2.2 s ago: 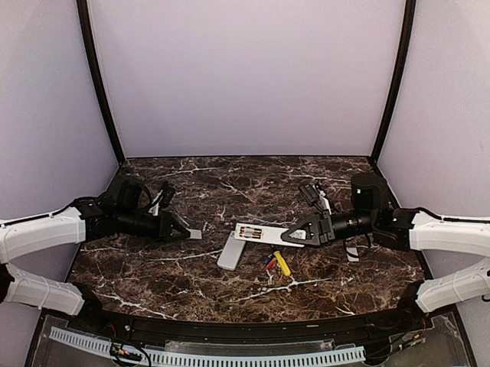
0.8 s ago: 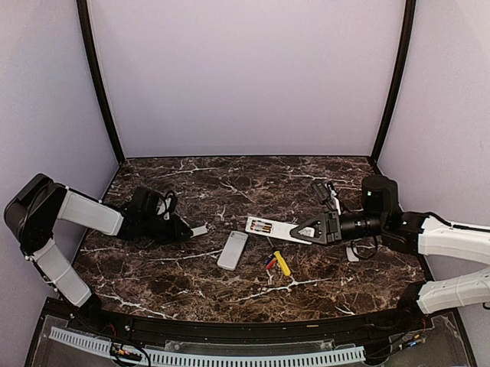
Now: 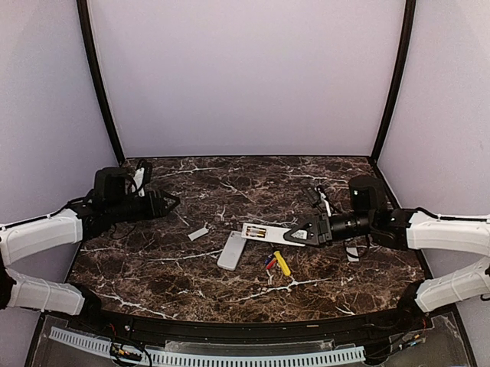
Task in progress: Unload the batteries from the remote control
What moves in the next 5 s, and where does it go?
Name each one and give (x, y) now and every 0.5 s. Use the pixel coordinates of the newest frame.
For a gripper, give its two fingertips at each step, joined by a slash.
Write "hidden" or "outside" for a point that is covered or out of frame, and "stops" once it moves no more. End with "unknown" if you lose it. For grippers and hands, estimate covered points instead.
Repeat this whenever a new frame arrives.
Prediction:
white remote control: (274, 235) (257, 257) (251, 282) (256, 284) stops
yellow-handled screwdriver: (280, 259) (280, 259) (280, 259) (280, 259) (280, 259) (280, 259) (280, 259) (280, 259) (280, 259) (286, 254) (276, 235)
copper and black battery: (256, 229) (239, 255) (234, 281) (239, 282) stops
copper and black battery: (256, 235) (239, 260) (234, 286) (239, 287) stops
robot's left gripper: (168, 204)/(180, 201) (171, 198)/(179, 197) (165, 188)/(176, 187) (165, 173)/(179, 176) (160, 172)/(176, 175) (157, 170)/(174, 172) (145, 167)/(166, 169) (138, 166)/(164, 166) (135, 167)/(161, 166) (139, 168)/(164, 168) (180, 183)/(192, 184)
robot's right gripper: (286, 237)/(287, 238) (267, 258)/(269, 259) (257, 287)/(260, 289) (262, 284)/(266, 286) (264, 283)/(275, 284) (269, 271)/(286, 268) (276, 271)/(292, 267) (279, 273)/(292, 270) (282, 271)/(291, 269) (288, 266)/(292, 265) (283, 246)/(287, 244)

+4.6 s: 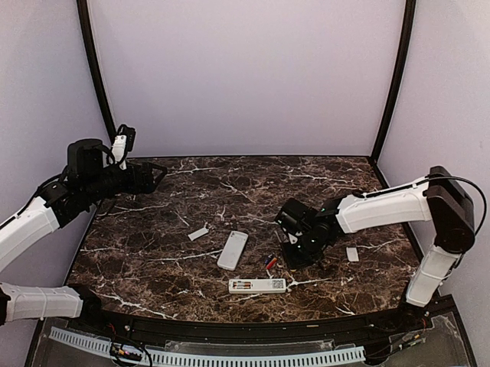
yellow-handled screwdriver: (287, 253) (274, 232) (253, 238) (248, 239) (243, 241) (243, 240) (241, 212) (240, 186) (246, 184) (250, 186) (251, 187)
robot's left gripper: (143, 168)/(167, 170) (187, 189)/(198, 187) (210, 211)/(220, 200) (220, 221)/(226, 214) (226, 220)/(228, 218) (227, 220)/(227, 220) (217, 195)/(217, 194) (210, 166)/(210, 165) (213, 165)/(212, 165) (216, 166)/(215, 166) (217, 166)/(217, 166)
robot's right gripper: (289, 265)/(294, 264) (282, 247)/(285, 245) (263, 253)/(267, 250) (254, 255)/(257, 251) (254, 256)/(257, 252) (255, 255)/(258, 251) (249, 235)/(275, 218) (258, 195)/(278, 197) (257, 187)/(267, 187) (249, 187)/(254, 185) (247, 188)/(250, 187)

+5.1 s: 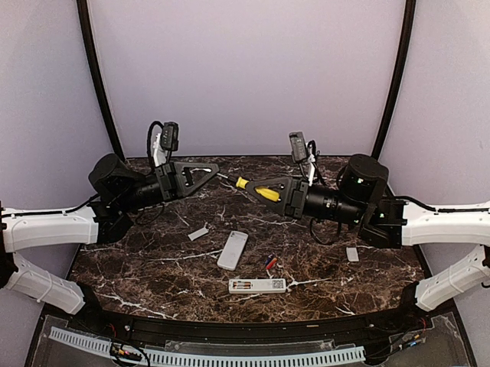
yellow-handled screwdriver: (251, 187) (261, 193) (270, 200) (277, 216) (277, 247) (277, 275) (273, 279) stops
robot's left gripper: (218, 167)/(218, 167) (218, 169)/(217, 169) (221, 175)/(218, 174) (209, 239)/(218, 243) (217, 275)/(224, 278) (222, 280)/(227, 281) (224, 282)/(228, 283) (227, 283)/(230, 284) (229, 283)/(232, 283) stops
robot's right gripper: (247, 187)/(250, 186) (248, 186)/(250, 185) (252, 189)/(253, 189) (282, 227)/(286, 227) (281, 272)/(285, 271) (275, 275)/(280, 274) (271, 278)/(275, 278) stops

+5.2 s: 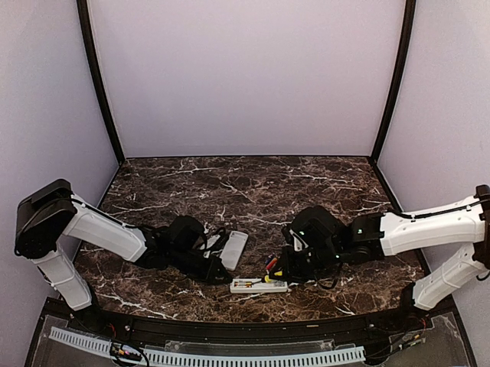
yellow-handled screwdriver: (275, 276) (274, 266) (275, 266) (279, 272) (278, 274) (276, 276) (276, 276) (277, 276) (279, 276) (280, 274) (277, 269)
copper and black battery: (243, 283) (246, 283) (248, 284) (248, 284) (248, 284) (248, 284) (248, 284) (248, 284) (248, 284) (247, 290) (241, 316)
robot's right gripper: (270, 276)/(274, 277) (263, 258)/(267, 260) (280, 267)/(284, 267) (276, 272)/(281, 273) (274, 274)/(279, 275) (275, 275)/(279, 275) (274, 276)/(278, 276) (274, 277)/(278, 278) (275, 277)/(279, 278) (270, 269)/(274, 270) (268, 263)/(271, 265)

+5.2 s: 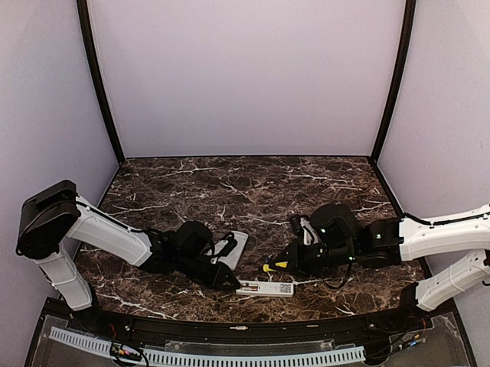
yellow-handled screwdriver: (276, 266) (279, 271) (279, 279) (279, 280) (278, 281) (278, 281) (279, 281) stops
robot's left gripper: (235, 286)/(239, 286) (232, 273)/(241, 276) (232, 281)/(242, 283) (235, 282)/(242, 284) (236, 285)/(241, 285) (237, 283)/(240, 283) stops
robot's right gripper: (271, 265)/(274, 267) (277, 267)/(281, 268) (278, 279)/(282, 279) (278, 280)/(282, 280) (275, 281)/(279, 281) (274, 282)/(279, 282) (276, 281)/(280, 283) (277, 274)/(280, 275) (280, 283)/(285, 284) (278, 284)/(283, 285) (276, 284)/(280, 285)

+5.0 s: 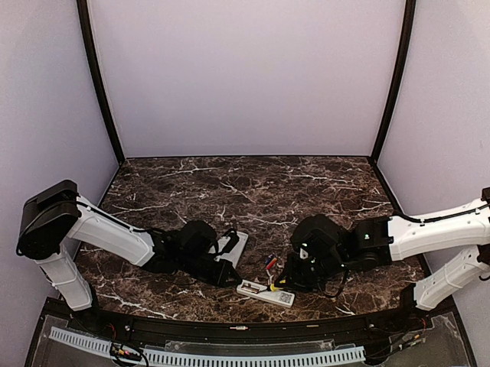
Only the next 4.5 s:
copper and black battery: (250, 289) (250, 290) (250, 290) (251, 290) (251, 291) (251, 291) (251, 292) (251, 297) (243, 320) (243, 320)
robot's left gripper: (240, 282)/(241, 282) (240, 282)/(242, 282) (240, 282)/(242, 283) (241, 282)/(242, 283) (242, 283)/(243, 284) (242, 283)/(244, 283) (244, 282)/(245, 282) (245, 282)/(246, 282) (245, 282)/(246, 282) (240, 285)/(250, 288)
robot's right gripper: (276, 284)/(281, 286) (278, 282)/(282, 284) (276, 276)/(280, 278) (278, 283)/(282, 284) (275, 286)/(279, 287) (273, 284)/(277, 285) (273, 283)/(276, 285) (275, 284)/(278, 286) (278, 285)/(281, 288) (278, 274)/(281, 276)

